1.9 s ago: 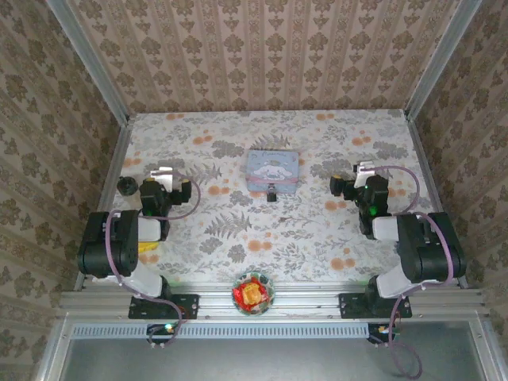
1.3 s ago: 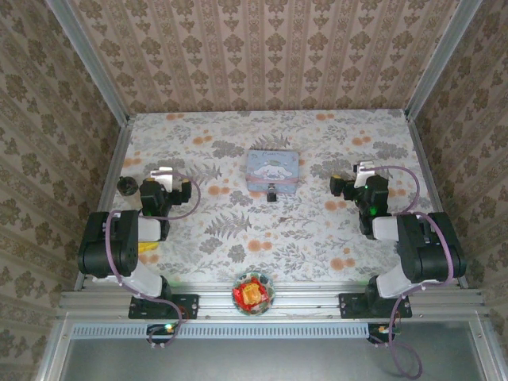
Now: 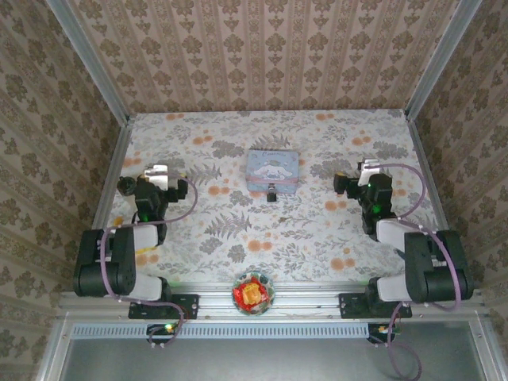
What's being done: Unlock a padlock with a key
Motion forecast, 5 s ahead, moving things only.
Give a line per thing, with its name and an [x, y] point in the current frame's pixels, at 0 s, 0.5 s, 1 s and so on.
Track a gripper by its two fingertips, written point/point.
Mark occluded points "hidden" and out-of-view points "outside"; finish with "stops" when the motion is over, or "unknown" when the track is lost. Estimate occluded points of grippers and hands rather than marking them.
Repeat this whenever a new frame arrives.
robot's left gripper: [152, 172]/[180, 173] [147, 171]/[177, 169] [170, 178]/[199, 177] [174, 185]/[200, 179] [172, 186]/[198, 180] [171, 185]/[196, 179] [170, 187]/[196, 180] [171, 191]/[197, 184] [179, 184]/[205, 182] [186, 181]/[211, 181] [187, 181]/[211, 180]
robot's right gripper: [342, 172]/[370, 172] [354, 175]/[383, 181] [333, 188]/[364, 194] [303, 209]/[326, 212] [277, 215]/[290, 216] [274, 217]/[283, 218] [276, 218]/[281, 218] [280, 215]/[281, 215] [277, 207]/[277, 207] [277, 225]/[278, 225] [285, 237]/[285, 237]

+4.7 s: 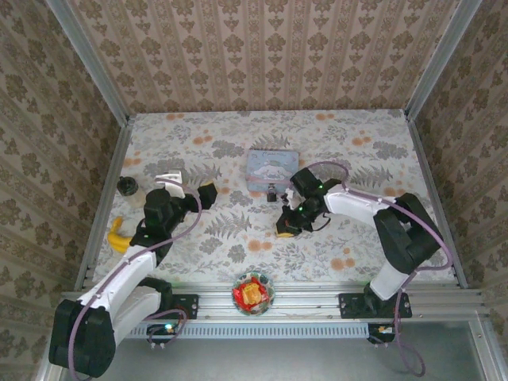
small metal key: [291, 233] [294, 232] [296, 231] [294, 231] [290, 232] [285, 231] [274, 211] [261, 183] [259, 176] stops
robot's left gripper: [187, 180]/[211, 180] [186, 182]/[211, 181] [185, 182]/[210, 181] [185, 183]/[210, 182] [185, 183]/[210, 182] [185, 183]/[210, 181] [189, 176]/[214, 179] [220, 174]/[239, 190] [245, 180]/[255, 196] [255, 172]/[260, 180] [258, 169]/[264, 179]
robot's right gripper: [278, 234]/[279, 234] [287, 231]/[293, 233] [294, 223]/[303, 222] [294, 229]/[304, 225] [290, 230]/[299, 227] [293, 227]/[293, 227] [273, 202]/[273, 202] [262, 178]/[262, 179] [259, 172]/[259, 173] stops

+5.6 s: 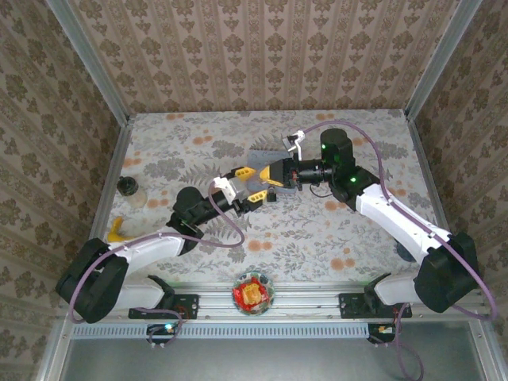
small metal key: [260, 180] [260, 181] [259, 181] [259, 182] [257, 184] [249, 192] [247, 199] [245, 206] [244, 209] [242, 206] [265, 194]
robot's left gripper: [257, 172]/[267, 189] [259, 171]/[269, 184] [258, 173]/[262, 179] [261, 182]/[261, 182] [259, 186]/[259, 186] [248, 191]/[248, 191] [245, 211]/[245, 212] [245, 215]/[245, 215] [245, 215]/[245, 215] [243, 212]/[243, 213] [230, 189]/[239, 203]
robot's right gripper: [261, 175]/[261, 175] [260, 177]/[260, 177] [260, 177]/[260, 177] [260, 176]/[260, 177] [261, 178]/[265, 181] [277, 184]/[285, 179] [254, 194]/[259, 187] [246, 201]/[248, 195] [243, 203]/[244, 199] [242, 200]/[242, 200] [267, 188]/[267, 188]

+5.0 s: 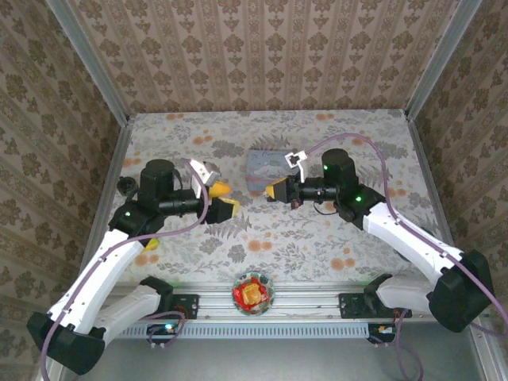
small metal key: [265, 194] [272, 187] [277, 179] [276, 172] [276, 170] [274, 171] [273, 172] [273, 173] [270, 175] [268, 183] [267, 193]
robot's left gripper: [230, 189]/[239, 202] [228, 172]/[241, 180] [228, 160]/[242, 166] [259, 164]/[263, 169] [267, 164]/[268, 168] [270, 165]/[270, 167] [271, 165]/[271, 168] [271, 167]/[271, 169] [270, 172]/[270, 172] [265, 186]/[265, 186] [266, 193]/[266, 193]
robot's right gripper: [267, 188]/[267, 187] [277, 180]/[277, 179] [283, 176]/[283, 176] [283, 167]/[283, 167] [283, 166]/[283, 166] [280, 168]/[280, 168] [278, 169]/[279, 169] [278, 169]/[279, 169] [276, 172]/[279, 170] [281, 184]/[285, 176] [267, 195]/[269, 187]

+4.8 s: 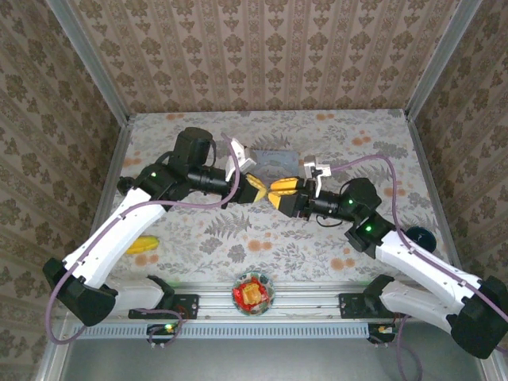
small metal key: [268, 193] [267, 194] [266, 191] [263, 191] [262, 191] [264, 188] [291, 184] [307, 197] [318, 201] [329, 201] [335, 199]
robot's left gripper: [266, 192]/[266, 192] [265, 192]/[265, 192] [264, 188]/[264, 188] [262, 186]/[262, 186] [261, 186]/[261, 186] [251, 165]/[259, 187] [222, 160]/[246, 171] [217, 195]/[243, 196] [234, 209]/[258, 211] [248, 205]/[269, 208] [261, 196]/[281, 198]
robot's right gripper: [270, 193]/[272, 185] [266, 195]/[268, 188] [265, 195]/[266, 189] [265, 194]/[266, 190] [265, 193]/[265, 192] [268, 189]/[268, 188] [296, 189]/[296, 189] [315, 203]/[316, 203] [321, 206]/[322, 206] [332, 207]/[332, 207] [339, 205]/[339, 205]

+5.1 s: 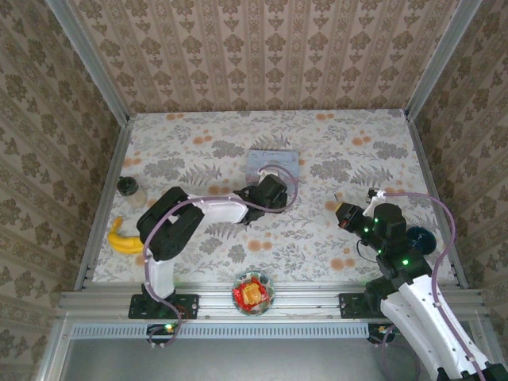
small metal key: [337, 198] [336, 195] [335, 195] [334, 194] [325, 198] [315, 206] [301, 218] [290, 218] [285, 217] [284, 215] [284, 211]
light blue cartoon tin box: [272, 171] [274, 169] [275, 168] [275, 167] [254, 177] [245, 180] [259, 177] stops
robot's left gripper: [263, 193]/[282, 196] [264, 188]/[278, 190] [267, 187]/[279, 189] [270, 187]/[276, 188] [241, 202]/[248, 200] [260, 204]/[265, 201] [275, 205]/[279, 201] [275, 204]/[280, 200] [276, 202]/[281, 198] stops
robot's right gripper: [339, 204]/[339, 205] [338, 201]/[338, 201] [338, 199]/[339, 200] [337, 200]/[337, 201] [328, 203]/[328, 203] [319, 213]/[320, 213] [301, 224]/[301, 224] [289, 219]/[289, 219] [288, 220]/[288, 220] [287, 217]/[287, 217] [288, 214]/[288, 214]

